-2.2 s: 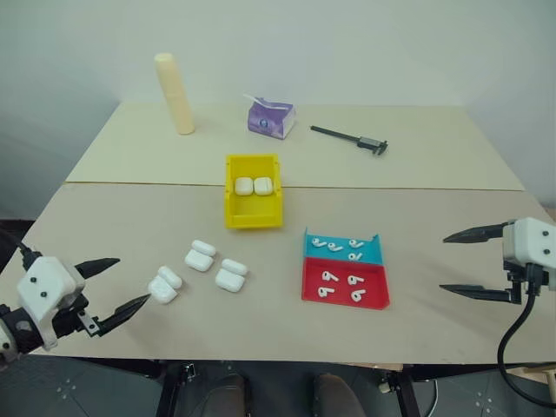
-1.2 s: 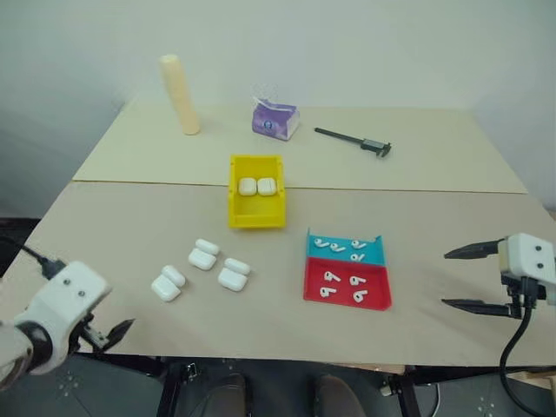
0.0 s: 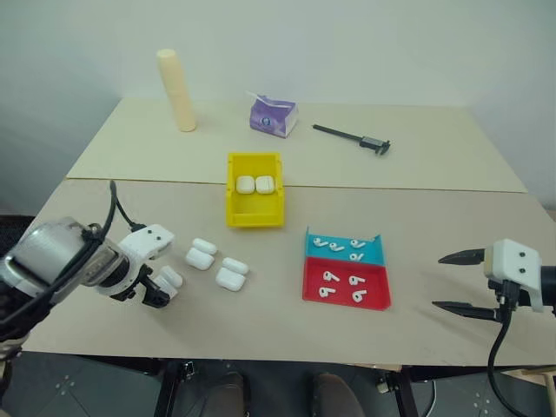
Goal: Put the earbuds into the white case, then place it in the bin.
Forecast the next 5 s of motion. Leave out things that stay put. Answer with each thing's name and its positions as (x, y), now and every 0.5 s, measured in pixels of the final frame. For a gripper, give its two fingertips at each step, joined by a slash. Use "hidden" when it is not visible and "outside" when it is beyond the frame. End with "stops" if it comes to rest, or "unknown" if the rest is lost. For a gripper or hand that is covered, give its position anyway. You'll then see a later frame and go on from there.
white earbud case: (165, 285) (168, 283) (171, 281) (170, 264) (188, 236) (228, 243) (245, 259) (249, 256) stops
left gripper: (145, 275)/(168, 301) (153, 275)/(175, 299) (158, 275)/(179, 296) (158, 258)/(180, 278) (176, 229)/(202, 249) (216, 234)/(246, 255) (234, 250)/(262, 271) (238, 247)/(266, 268) stops
right gripper: (438, 262)/(432, 302) (438, 261)/(431, 301) (438, 260)/(430, 300) (439, 245)/(432, 287) (412, 231)/(417, 277) (364, 251)/(383, 293) (354, 265)/(370, 298) (353, 272)/(368, 300) (351, 277)/(364, 301) (351, 280)/(363, 301) (351, 284)/(361, 301)

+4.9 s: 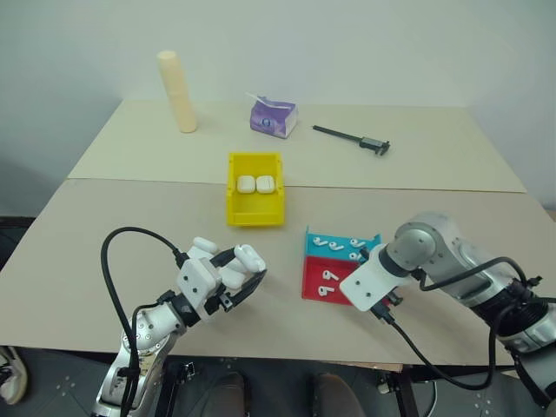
white earbud case: (249, 260) (250, 261) (250, 261) (258, 252) (266, 251) (261, 257) (262, 257) (261, 261) (261, 262) (268, 253) (278, 241)
left gripper: (239, 250)/(267, 270) (240, 251)/(268, 271) (240, 251)/(268, 271) (248, 242)/(276, 263) (255, 241)/(283, 264) (251, 248)/(279, 269) (252, 248)/(280, 269) (252, 251)/(279, 273) (251, 252)/(278, 274) (258, 243)/(286, 266) (267, 232)/(297, 256)
right gripper: (351, 283)/(361, 301) (353, 288)/(360, 300) (354, 288)/(360, 300) (353, 286)/(361, 299) (354, 280)/(359, 296) (348, 279)/(360, 297) (348, 281)/(359, 299) (348, 283)/(359, 300) (353, 289)/(358, 299) (353, 268)/(358, 279) (354, 241)/(358, 255)

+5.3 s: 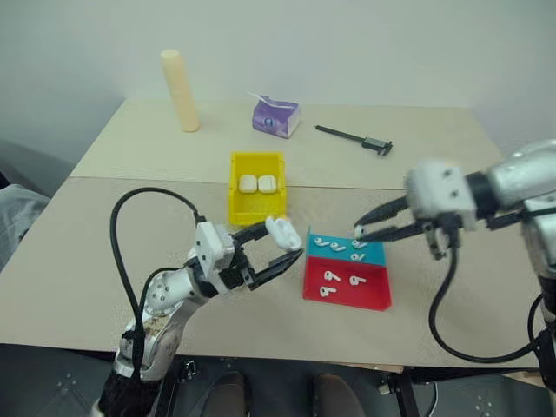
white earbud case: (283, 235) (297, 235) (301, 236) (306, 238) (297, 244) (256, 277) (252, 287) (258, 284) stops
white earbud: (359, 232) (343, 214) (327, 216) (310, 219) (298, 231) (257, 267) (252, 277) (259, 275) stops
left gripper: (273, 225)/(303, 250) (287, 224)/(316, 255) (291, 224)/(321, 260) (295, 225)/(326, 264) (288, 231)/(315, 265) (249, 265)/(271, 294) (245, 276)/(266, 303) (251, 273)/(273, 300) stops
right gripper: (354, 225)/(358, 240) (338, 207)/(339, 223) (321, 209)/(323, 226) (304, 210)/(306, 228) (308, 203)/(310, 231) (325, 208)/(331, 229) (330, 223)/(339, 240) (329, 234)/(338, 250) (328, 238)/(335, 252) stops

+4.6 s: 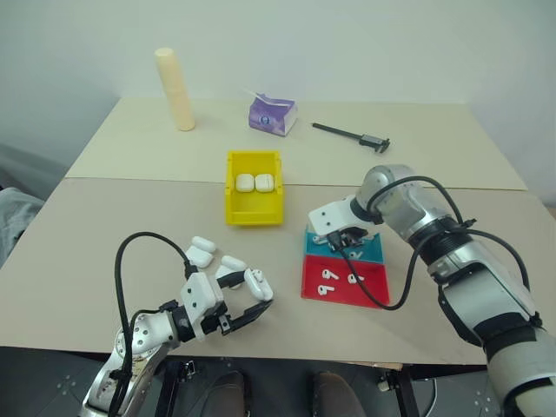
white earbud case: (258, 285) (257, 284) (258, 283) (272, 255) (302, 219) (310, 221) (312, 222) (311, 222) (311, 222) (326, 235) (346, 239)
white earbud: (258, 275) (258, 275) (258, 274) (272, 245) (305, 208) (314, 211) (315, 211) (314, 210) (314, 209) (330, 225) (351, 230)
white earbud: (335, 247) (335, 247) hidden (343, 192) (377, 139) (336, 192) (322, 213) (321, 220) (319, 227) (333, 241) (353, 246)
left gripper: (250, 275)/(273, 301) (250, 274)/(273, 299) (250, 273)/(273, 298) (263, 245)/(289, 273) (293, 208)/(323, 242) (301, 209)/(330, 248) (302, 210)/(330, 249) (302, 210)/(329, 248) (301, 210)/(328, 248) (320, 221)/(339, 258) (340, 221)/(358, 263)
right gripper: (329, 240)/(334, 252) (330, 241)/(334, 251) (331, 241)/(334, 250) (341, 197)/(339, 208) (377, 124)/(375, 135) (338, 182)/(336, 195) (323, 204)/(321, 219) (320, 210)/(317, 228) (316, 215)/(314, 237) (336, 186)/(335, 193) (326, 204)/(325, 207)

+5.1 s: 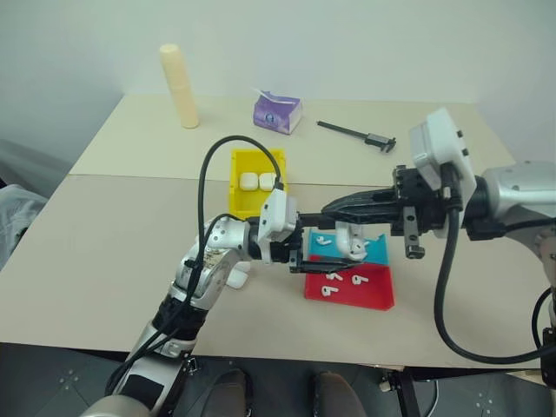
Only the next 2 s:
white earbud case: (350, 239) (341, 216) (316, 186) (257, 166) (253, 204)
left gripper: (344, 221)/(362, 263) (333, 201)/(353, 238) (305, 175)/(326, 202) (248, 152)/(270, 162) (239, 162)/(271, 180)
right gripper: (322, 209)/(321, 213) (345, 182)/(344, 186) (369, 160)/(368, 165) (376, 190)/(375, 193) (386, 218)/(385, 221)

